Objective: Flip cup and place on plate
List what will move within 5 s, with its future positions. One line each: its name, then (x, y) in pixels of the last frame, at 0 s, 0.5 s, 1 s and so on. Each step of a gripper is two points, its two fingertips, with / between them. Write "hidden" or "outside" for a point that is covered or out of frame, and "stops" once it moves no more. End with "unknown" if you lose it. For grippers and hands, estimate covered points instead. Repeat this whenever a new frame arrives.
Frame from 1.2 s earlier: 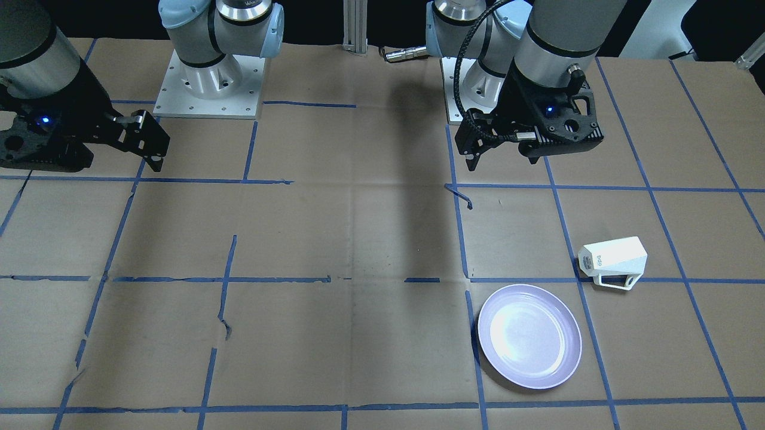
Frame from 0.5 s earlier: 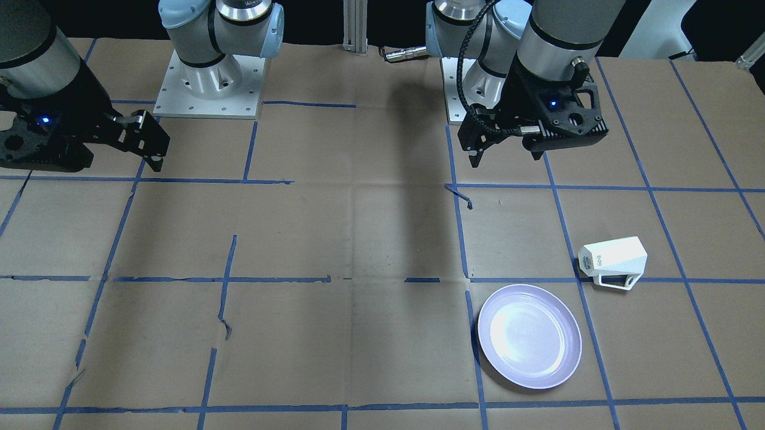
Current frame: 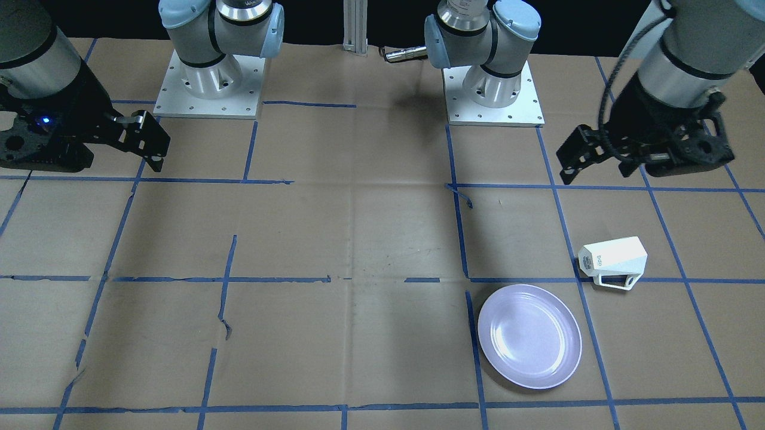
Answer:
white faceted cup: (613, 260) (613, 260) (613, 260) (613, 260) (613, 260) (613, 260) (613, 260) (615, 259) (636, 235) (657, 211) (657, 206)
robot's left gripper: (620, 174)/(566, 180) (748, 180)/(698, 179) (760, 191)/(723, 185) (717, 222)/(706, 208) (670, 245)/(672, 226) (640, 250)/(650, 232) (628, 257)/(639, 240) (623, 254)/(627, 248) (636, 243)/(637, 242) (677, 199)/(678, 198) (670, 199)/(670, 199)

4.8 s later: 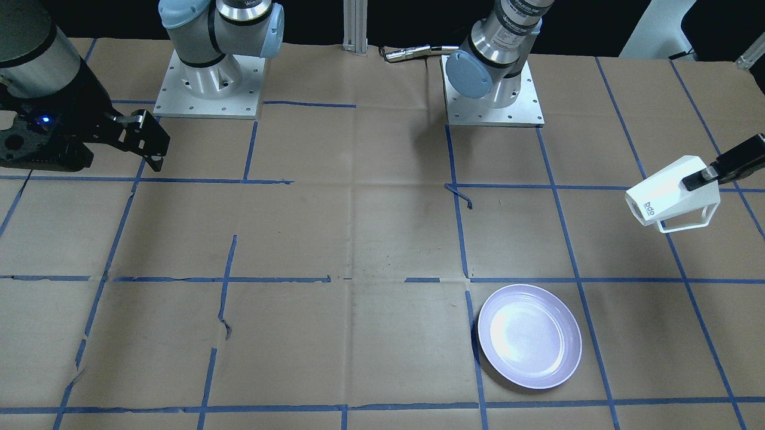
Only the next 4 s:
white faceted cup: (672, 195) (625, 232) (578, 270) (545, 301) (534, 312) stops
robot's left gripper: (682, 188)/(682, 187) (620, 239)/(618, 240) (552, 264)/(550, 264) (530, 290)/(528, 290) (519, 311)/(517, 312) (523, 312)/(515, 313) (546, 302)/(500, 304) (526, 230)/(472, 232) (526, 160)/(469, 161)

